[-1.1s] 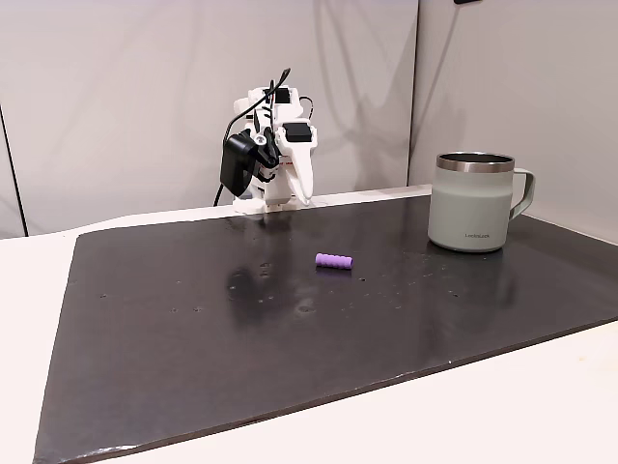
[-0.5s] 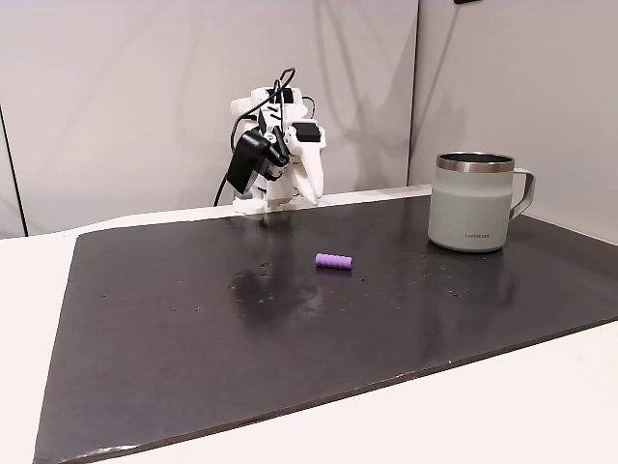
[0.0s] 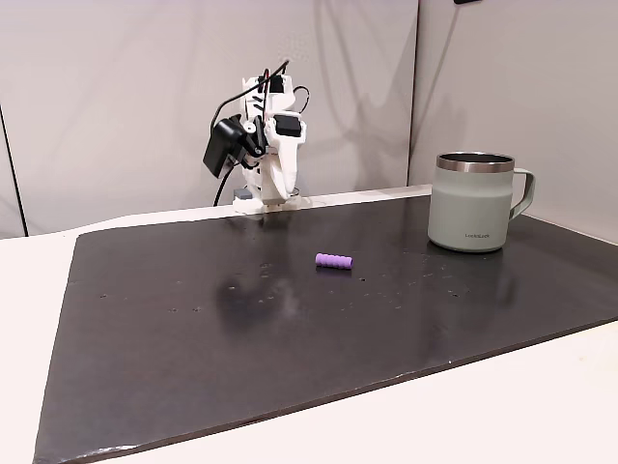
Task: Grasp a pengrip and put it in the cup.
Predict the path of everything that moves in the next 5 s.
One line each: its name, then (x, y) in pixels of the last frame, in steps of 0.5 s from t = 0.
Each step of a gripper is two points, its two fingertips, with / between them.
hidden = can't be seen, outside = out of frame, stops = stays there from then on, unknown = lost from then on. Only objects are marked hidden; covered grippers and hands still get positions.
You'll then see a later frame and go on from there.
white robot gripper: (286, 198)/(290, 192) (257, 165)/(261, 162) (229, 132)/(233, 132) (213, 140)/(216, 141) (233, 149)/(237, 147) (273, 160)/(294, 157) (293, 182)/(322, 180) (309, 203)/(345, 202) (312, 230)/(349, 227) (318, 262)/(355, 256) (323, 268)/(355, 261)

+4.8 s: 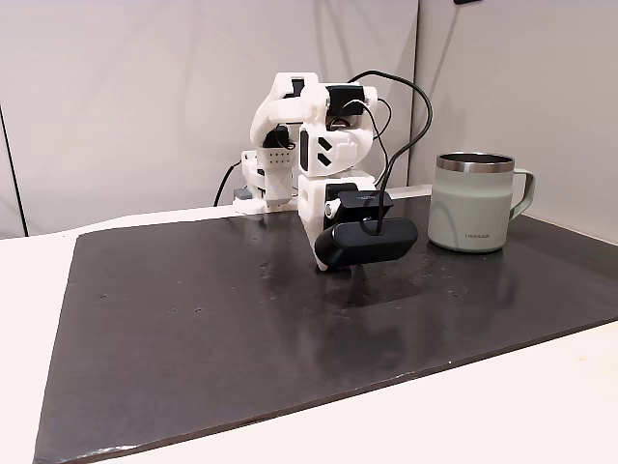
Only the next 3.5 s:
purple pen grip: hidden hidden hidden (344, 174) (392, 139) (440, 125) (472, 135) (478, 153)
white robot gripper: (323, 270)/(358, 262) (321, 265)/(350, 259) (319, 261)/(342, 256) (331, 197)/(351, 189) (383, 146)/(402, 139) (432, 132)/(451, 124) (463, 141)/(482, 135) (469, 145)/(494, 137)

